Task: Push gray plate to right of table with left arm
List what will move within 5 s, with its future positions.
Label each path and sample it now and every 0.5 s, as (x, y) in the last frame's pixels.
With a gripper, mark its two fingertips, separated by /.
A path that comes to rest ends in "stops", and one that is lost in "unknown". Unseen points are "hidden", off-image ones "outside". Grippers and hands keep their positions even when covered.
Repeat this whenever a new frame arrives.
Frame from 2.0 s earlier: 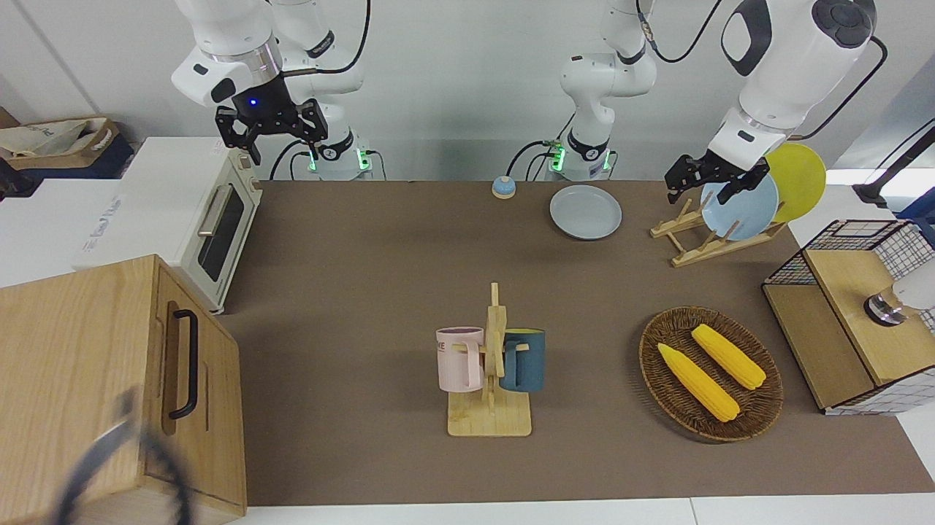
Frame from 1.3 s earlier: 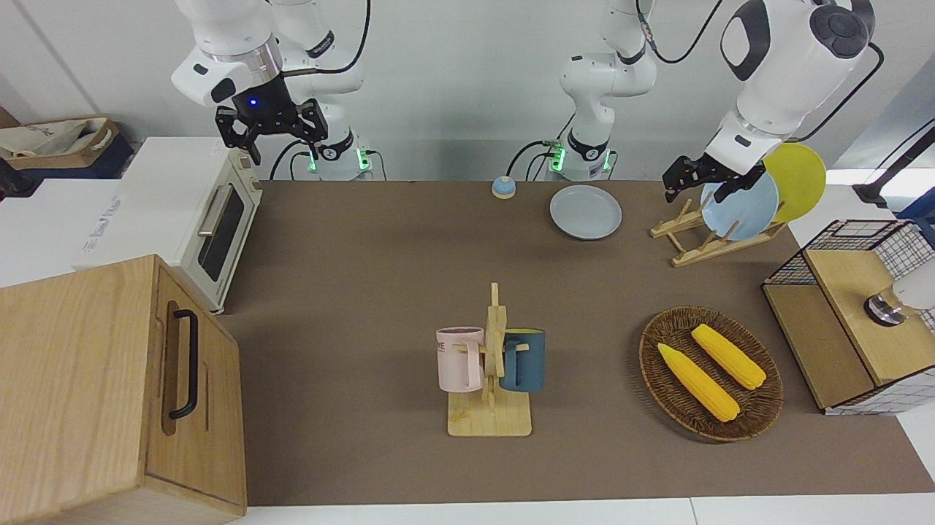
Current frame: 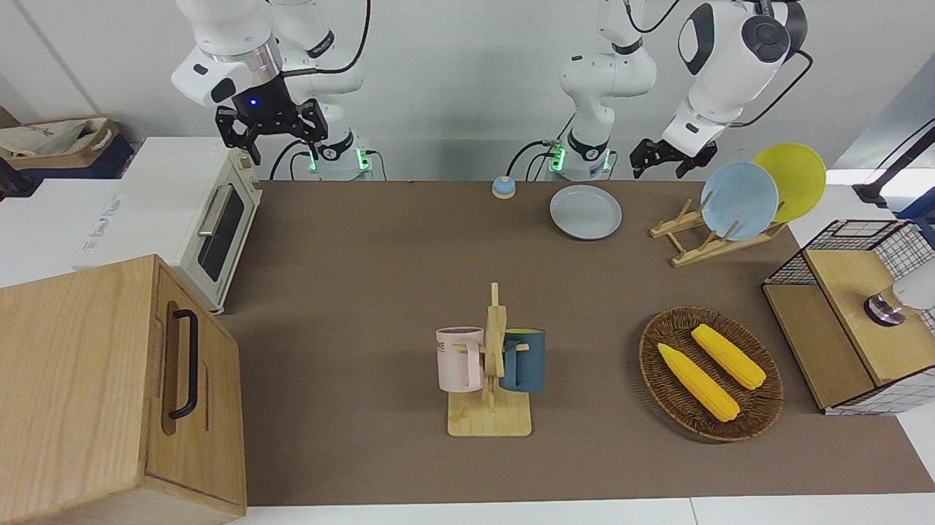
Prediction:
gray plate: (586, 211) (586, 211) (586, 211) (586, 211) (586, 211) (586, 211) (586, 215) (585, 225) (572, 230) (550, 232) (527, 235)
robot's left gripper: (638, 175)/(677, 174) (621, 172)/(657, 171) (611, 188)/(645, 187) (611, 204)/(646, 204) (608, 221)/(643, 222) (605, 230)/(639, 232) (609, 233)/(630, 235) (618, 235)/(620, 235) (605, 236)/(607, 236) (582, 237)/(584, 237) (562, 238)/(563, 238)

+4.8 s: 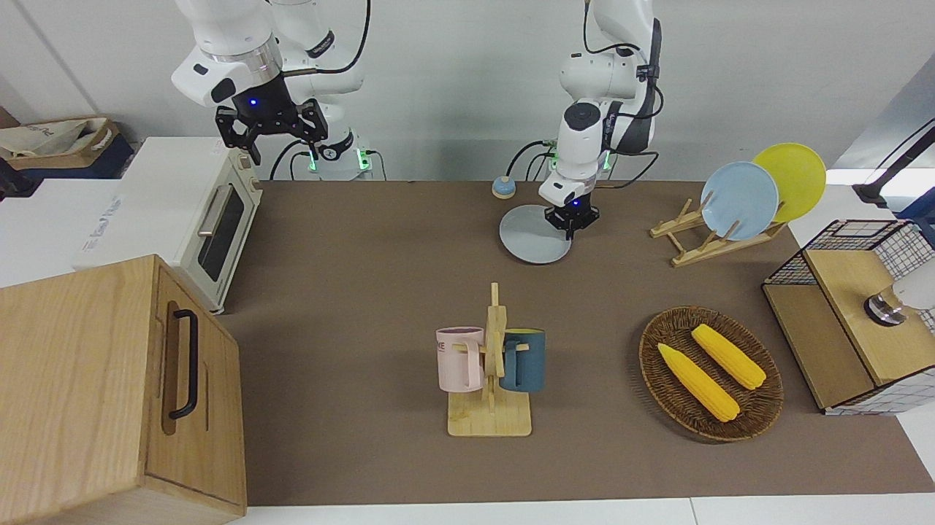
gray plate: (536, 233) (513, 237) (485, 239) (459, 239) (440, 241) (425, 242) (409, 245) (400, 244) (391, 244) stops
robot's left gripper: (570, 238)/(571, 238) (546, 240)/(547, 240) (519, 240)/(520, 240) (492, 240)/(494, 240) (473, 239)/(475, 239) (459, 241)/(461, 241) (443, 242)/(444, 241) (431, 243)/(433, 243) (424, 242)/(427, 242) (410, 244)/(441, 239) (412, 246)/(447, 239)

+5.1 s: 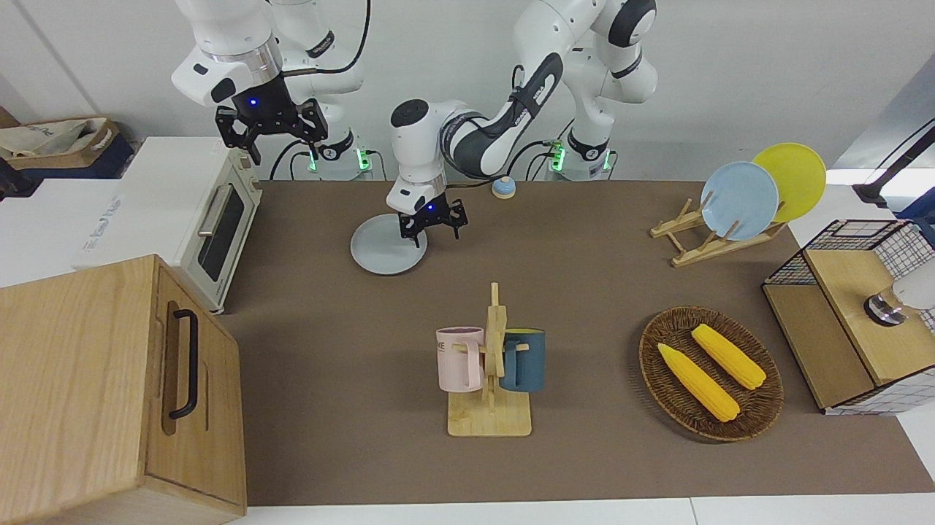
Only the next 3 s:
robot's left gripper: (420, 246)/(455, 238) (459, 234)/(500, 223) (550, 226)/(597, 219) (649, 210)/(698, 205) (668, 205)/(715, 201) (677, 202)/(723, 199) (688, 212)/(735, 213)

